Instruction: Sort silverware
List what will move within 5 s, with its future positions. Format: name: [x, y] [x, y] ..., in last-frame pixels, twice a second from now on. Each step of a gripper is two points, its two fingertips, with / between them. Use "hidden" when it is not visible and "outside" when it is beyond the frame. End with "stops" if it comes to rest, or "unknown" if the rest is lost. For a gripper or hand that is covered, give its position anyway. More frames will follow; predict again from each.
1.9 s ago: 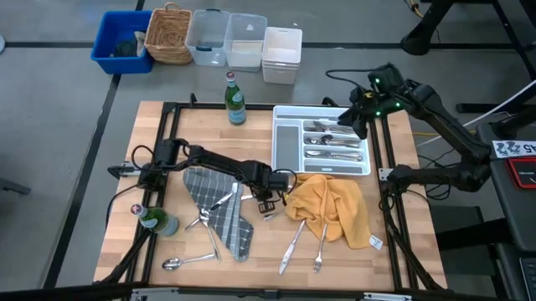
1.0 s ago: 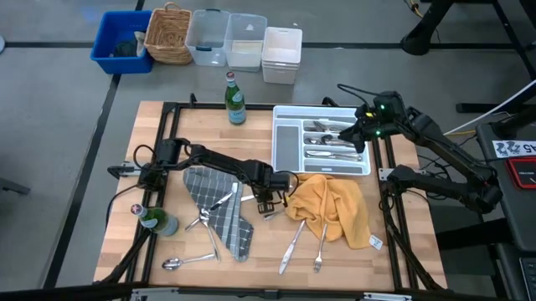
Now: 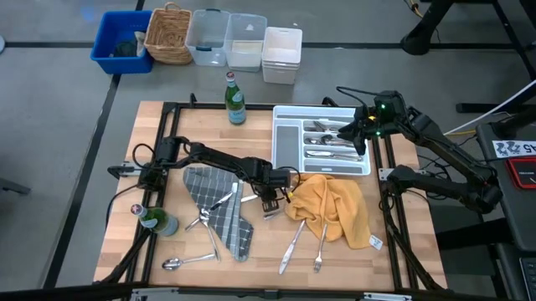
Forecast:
robot's right gripper: [337, 136]/[339, 132] [337, 136]/[339, 132] [337, 136]/[338, 131] [337, 136]/[338, 131] [336, 134]/[337, 129] [333, 146]/[333, 141] [331, 149]/[331, 144] [330, 151]/[330, 146] stops

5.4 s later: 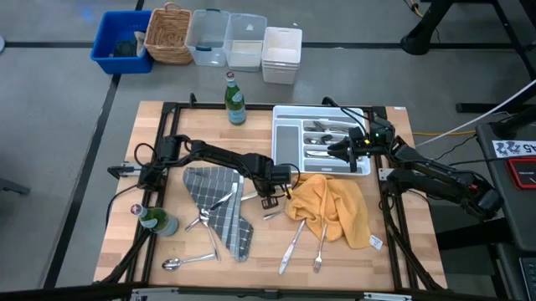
robot's right gripper: [328, 152]/[328, 148] [327, 152]/[328, 147] [327, 152]/[328, 148] [327, 152]/[328, 147] [328, 157]/[327, 153] [320, 168]/[319, 163] [314, 179]/[314, 173] [300, 182]/[300, 176] [290, 190]/[290, 184] [284, 194]/[283, 188] [283, 191]/[283, 185]

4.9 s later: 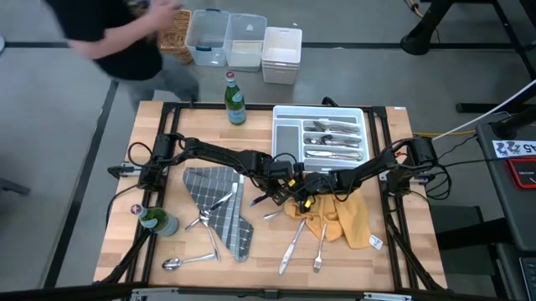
robot's left gripper: [274, 189]/[276, 191] [275, 188]/[277, 190] [280, 189]/[282, 190] [272, 197]/[273, 198] [275, 202]/[277, 206] [276, 193]/[282, 199] [275, 196]/[281, 203] [269, 191]/[272, 194] [265, 188]/[267, 191] stops
robot's right gripper: [282, 190]/[282, 184] [284, 187]/[284, 181] [285, 187]/[284, 181] [286, 193]/[284, 187] [289, 190]/[288, 185] [299, 188]/[297, 182] [300, 188]/[299, 182] [305, 189]/[303, 183] [301, 189]/[300, 183] [299, 188]/[297, 182] [303, 185]/[302, 179]

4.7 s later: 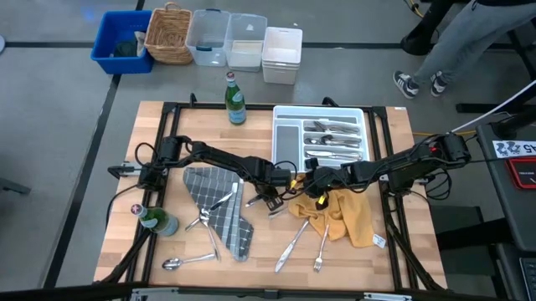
robot's left gripper: [267, 186]/[270, 190] [268, 185]/[268, 186] [266, 184]/[267, 184] [264, 179]/[264, 180] [254, 168]/[254, 168] [265, 176]/[267, 180] [268, 176]/[270, 183] [268, 179]/[270, 186] [266, 179]/[268, 186] [264, 184]/[265, 186] [258, 190]/[258, 194]
robot's right gripper: [299, 188]/[297, 182] [308, 176]/[308, 169] [321, 161]/[322, 154] [327, 153]/[329, 146] [340, 149]/[342, 143] [327, 149]/[329, 143] [314, 154]/[316, 148] [310, 155]/[312, 149] stops

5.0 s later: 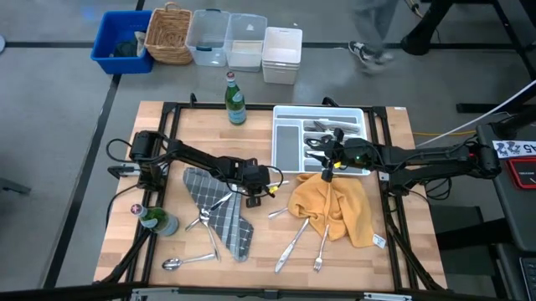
silver table knife: [264, 187] [263, 188] [262, 189] [262, 189] [260, 189] [260, 189] [261, 187] [262, 188] [267, 194] [273, 201] [273, 201]
robot's left gripper: [258, 190]/[258, 194] [258, 187]/[258, 193] [260, 184]/[262, 191] [261, 183]/[263, 189] [257, 187]/[258, 190] [255, 188]/[255, 190] [259, 186]/[260, 188] [263, 188]/[264, 189] [267, 195]/[268, 196] [269, 191]/[270, 192] [244, 155]/[246, 156]
robot's right gripper: [309, 154]/[311, 148] [309, 154]/[311, 148] [309, 154]/[311, 148] [309, 154]/[311, 148] [309, 154]/[311, 148] [309, 156]/[311, 150] [301, 171]/[301, 166] [291, 177]/[291, 172] [291, 178]/[291, 172] [285, 183]/[284, 176] [282, 184]/[279, 178]

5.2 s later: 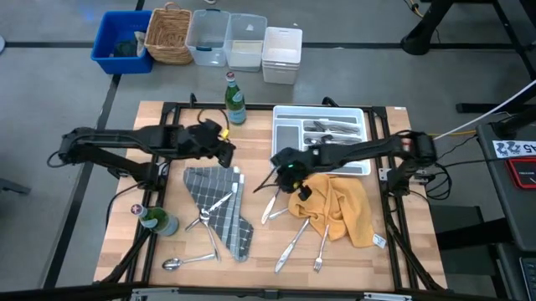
robot's left gripper: [233, 146]/[235, 147] [221, 144]/[223, 146] stops
robot's right gripper: [279, 187]/[275, 182] [281, 193]/[275, 190] [278, 198]/[273, 195] [279, 197]/[275, 195] [280, 199]/[278, 197] [279, 199]/[277, 197] [270, 197]/[269, 195] [270, 199]/[268, 196] [271, 201]/[266, 194] [272, 202]/[269, 196] [275, 203]/[272, 198]

